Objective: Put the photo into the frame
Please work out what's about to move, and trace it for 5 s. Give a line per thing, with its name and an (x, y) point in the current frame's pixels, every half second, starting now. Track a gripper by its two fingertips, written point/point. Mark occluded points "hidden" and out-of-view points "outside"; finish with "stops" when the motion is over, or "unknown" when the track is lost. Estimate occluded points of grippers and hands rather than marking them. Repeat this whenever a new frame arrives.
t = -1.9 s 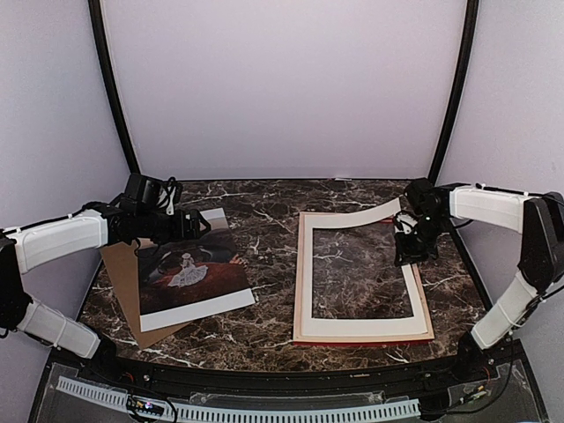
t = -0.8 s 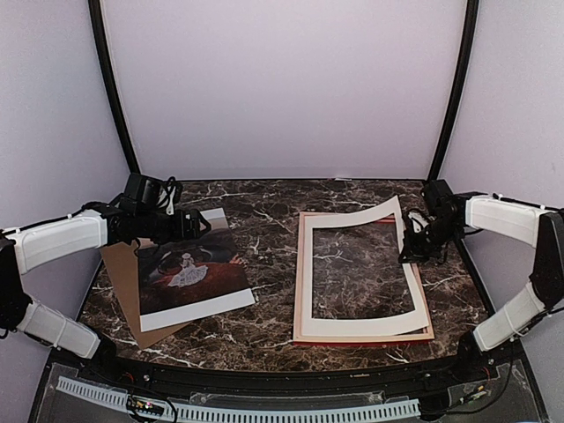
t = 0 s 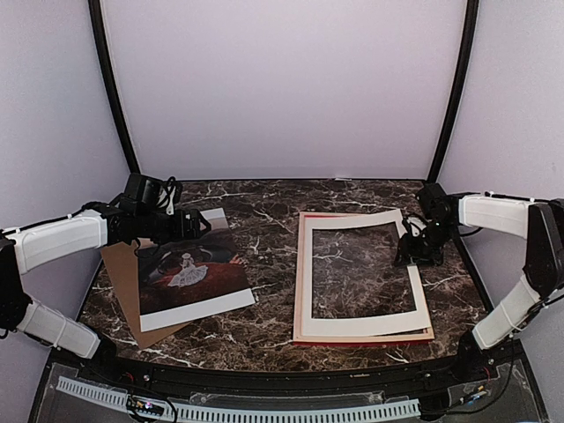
photo print: (189, 266) (189, 266) (189, 266) (189, 266) (189, 266) (189, 266) (189, 266) (191, 264) (190, 264) (190, 264) (201, 261)
robot's left gripper: (184, 233)/(211, 228) (183, 233)/(210, 228) (170, 238)/(200, 234) (142, 253)/(168, 241) (135, 277)/(159, 260) (136, 284)/(158, 265) (140, 282)/(160, 264) (147, 279)/(164, 263) (159, 278)/(176, 264) (167, 277)/(184, 264) (162, 269)/(181, 256)
robot's right gripper: (395, 264)/(410, 266) (399, 261)/(419, 262) (367, 244)/(388, 242) (267, 260)/(286, 256) (238, 270)/(256, 268) (231, 267)/(248, 269) (229, 268)/(246, 271) (234, 265)/(247, 271) (238, 267)/(246, 272) (235, 266)/(239, 269) (243, 263)/(244, 263)

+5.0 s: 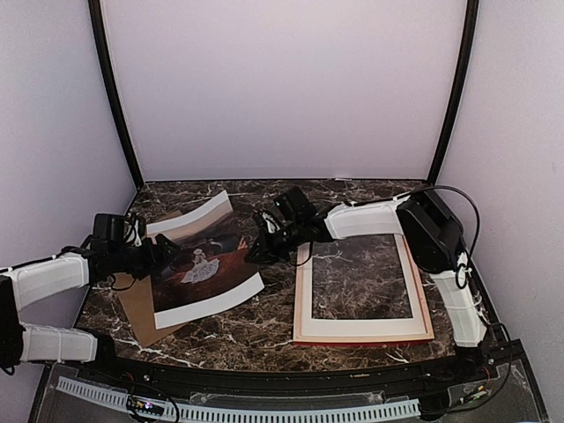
photo print: (202, 261) (257, 187) (250, 207) (239, 221) (226, 222) (222, 220) (220, 220) (222, 220) (225, 219) (226, 217) (235, 199)
robot's left gripper: (161, 263)/(181, 249) (169, 235)/(190, 221) (189, 229)/(209, 213) (196, 212)/(213, 192) (203, 216)/(220, 196) (208, 212)/(224, 196) (213, 212)/(224, 202) (216, 210)/(222, 206) (220, 209)/(221, 208) (221, 205)/(221, 205) (229, 171)/(229, 170)
robot's right gripper: (247, 260)/(247, 260) (283, 188)/(283, 188) (265, 209)/(266, 209) (241, 230)/(242, 229) (233, 230)/(233, 229) (227, 238)/(227, 238) (224, 242)/(225, 242) (224, 244)/(225, 243) (221, 245)/(226, 243) (214, 259)/(235, 251) (253, 218)/(275, 214)

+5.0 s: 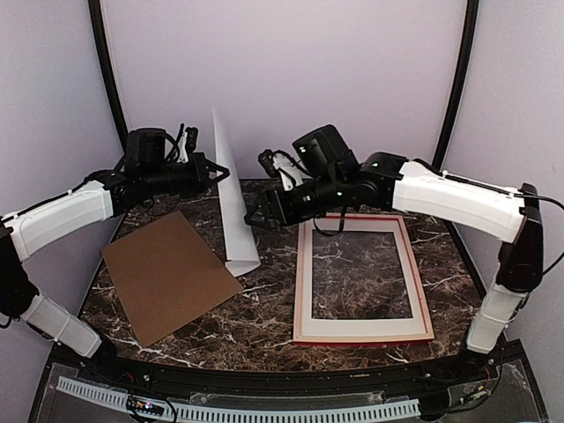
white mat border: (357, 274) (357, 274) (357, 274) (353, 274) (343, 273) (319, 277) (312, 278) stops
red wooden picture frame: (357, 274) (357, 274) (357, 274) (353, 274) (343, 273) (319, 277) (312, 278) stops
photo print: (234, 199) (248, 197) (240, 202) (240, 203) (240, 203) (247, 205) (301, 233) (328, 259) (323, 276) (317, 276) (315, 275)
robot's left gripper: (228, 174)/(228, 173) (224, 148)/(225, 148) (219, 153)/(219, 153) (219, 155)/(219, 155) (219, 155)/(219, 155) (225, 157)/(226, 157) (298, 182)/(298, 182) (296, 232)/(296, 232) (277, 264)/(277, 264) (270, 263)/(270, 263) (270, 263)/(271, 263)
robot's right gripper: (246, 221)/(269, 216) (384, 218)/(406, 222) (405, 248)/(423, 253) (406, 259)/(416, 262) (400, 260)/(405, 262) (363, 262)/(374, 264) (385, 230)/(402, 237) (409, 226)/(427, 233) (405, 237)/(422, 244) (397, 245)/(416, 251) (394, 246)/(416, 252)

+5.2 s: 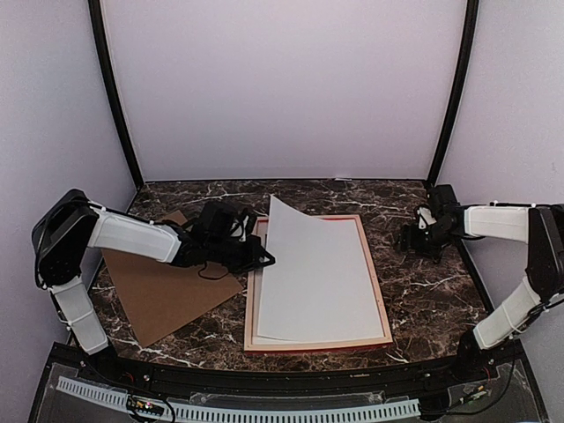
red wooden picture frame: (312, 278) (312, 278) (312, 278) (312, 278) (312, 278) (312, 278) (315, 278) (326, 277) (336, 275) stops
photo print: (316, 275) (315, 276) (314, 277) (313, 278) (312, 278) (312, 278) (315, 278) (326, 277) (336, 275) stops
robot's left gripper: (273, 262)/(273, 261) (273, 264)/(274, 264) (269, 267)/(275, 265) (255, 263)/(272, 258) (211, 244)/(240, 240) (152, 242)/(183, 235) (131, 257)/(158, 243) (113, 273)/(137, 252) (109, 285)/(133, 265) (112, 293)/(135, 271) (126, 278)/(145, 258)
robot's right gripper: (394, 247)/(415, 253) (391, 247)/(415, 253) (387, 247)/(413, 254) (380, 247)/(408, 253) (340, 237)/(369, 238) (245, 251)/(274, 245) (209, 281)/(237, 273) (224, 273)/(254, 267) (224, 273)/(253, 266) (217, 275)/(244, 268) (218, 286)/(242, 280)

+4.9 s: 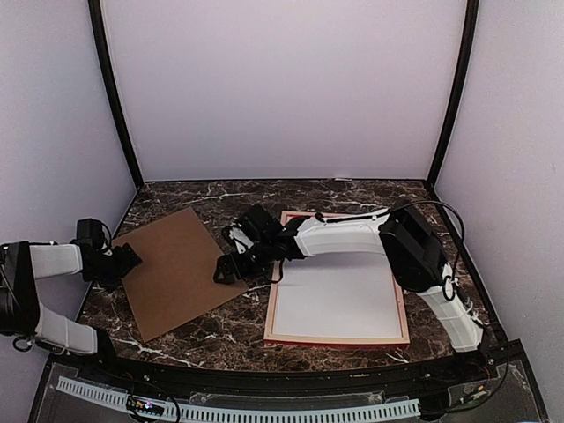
brown backing board: (174, 271) (196, 272) (201, 271) (201, 270) (203, 269) (207, 261) (208, 247) (199, 247) (197, 246) (184, 246) (164, 245)
robot's left gripper: (123, 282)/(142, 261) (146, 269)/(167, 252) (144, 271)/(168, 256) (143, 276)/(167, 261) (151, 275)/(172, 260) (153, 260)/(170, 246) (158, 227)/(170, 214) (163, 228)/(173, 216) (160, 221)/(163, 219) (155, 212)/(156, 211) (141, 208)/(142, 208)
robot's right gripper: (215, 282)/(240, 276) (230, 309)/(256, 302) (232, 276)/(261, 272) (228, 274)/(257, 272) (230, 270)/(257, 269) (235, 266)/(263, 265) (237, 266)/(264, 265) (227, 274)/(252, 274) (226, 276)/(250, 275) (227, 277)/(254, 274) (230, 270)/(259, 266)

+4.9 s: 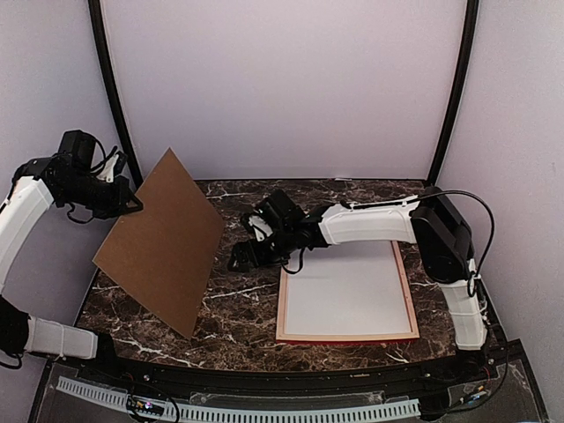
brown backing board: (165, 244) (160, 246) (149, 242) (145, 238) (156, 237) (164, 237) (172, 239) (183, 252) (195, 267) (212, 273) (230, 275)
robot's left gripper: (141, 207)/(142, 207) (139, 209)/(139, 209) (127, 205)/(128, 204) (129, 201)/(130, 201) (144, 199)/(152, 198) (155, 197)/(171, 193) (163, 193)/(178, 186) (169, 193)/(183, 185) (165, 198)/(179, 191) (167, 227)/(182, 223) (173, 245)/(189, 239)
robot's right gripper: (229, 269)/(258, 265) (232, 272)/(261, 268) (233, 273)/(262, 269) (235, 272)/(264, 268) (235, 272)/(264, 268) (229, 256)/(258, 254) (196, 191)/(220, 202) (191, 185)/(211, 200) (225, 232)/(235, 236) (241, 251)/(241, 252) (261, 238)/(262, 238)

